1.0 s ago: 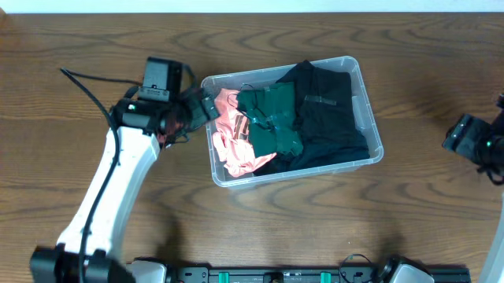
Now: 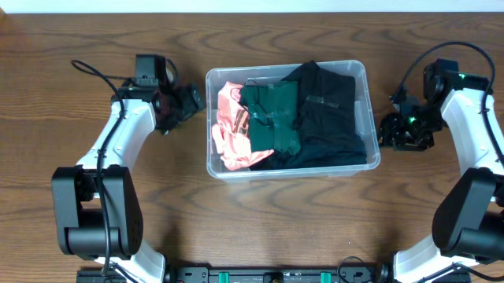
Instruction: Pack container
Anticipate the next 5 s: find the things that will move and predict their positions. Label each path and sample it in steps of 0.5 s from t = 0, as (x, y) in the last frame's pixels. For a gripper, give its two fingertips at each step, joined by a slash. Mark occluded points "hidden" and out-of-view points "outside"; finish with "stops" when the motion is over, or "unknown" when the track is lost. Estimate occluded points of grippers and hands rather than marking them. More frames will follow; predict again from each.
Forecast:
robot's left gripper: (180, 114)/(206, 98) (180, 117)/(209, 100) (121, 134)/(154, 112) (100, 142)/(131, 116) (100, 143)/(132, 117) (100, 143)/(132, 117) (100, 143)/(132, 117) (100, 143)/(132, 117) (100, 143)/(134, 118) (128, 128)/(168, 122) (115, 129)/(160, 123)
robot's right gripper: (375, 145)/(392, 148) (375, 145)/(397, 149) (373, 86)/(389, 84) (316, 108)/(329, 104) (324, 104)/(342, 100) (363, 89)/(363, 89) (345, 86)/(345, 86) (343, 79)/(343, 79) (343, 78)/(361, 75) (386, 66)/(431, 68) (395, 115)/(441, 121)

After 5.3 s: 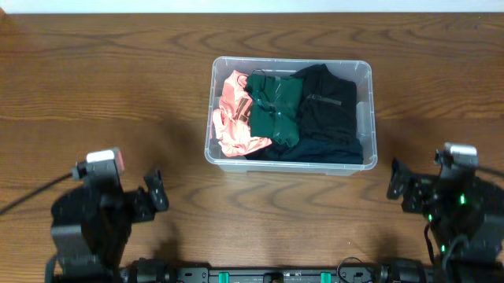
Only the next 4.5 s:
robot's left gripper: (109, 174)/(157, 168) (106, 191)/(156, 185) (106, 191)/(156, 185) (107, 191)/(156, 185) (107, 191)/(156, 185) (107, 191)/(156, 185) (108, 193)/(157, 186) (121, 165)/(164, 160) (129, 162)/(170, 157) (129, 162)/(170, 157)
robot's right gripper: (396, 162)/(446, 168) (390, 195)/(438, 202) (390, 191)/(440, 194) (378, 158)/(426, 155) (363, 160)/(408, 155) stops

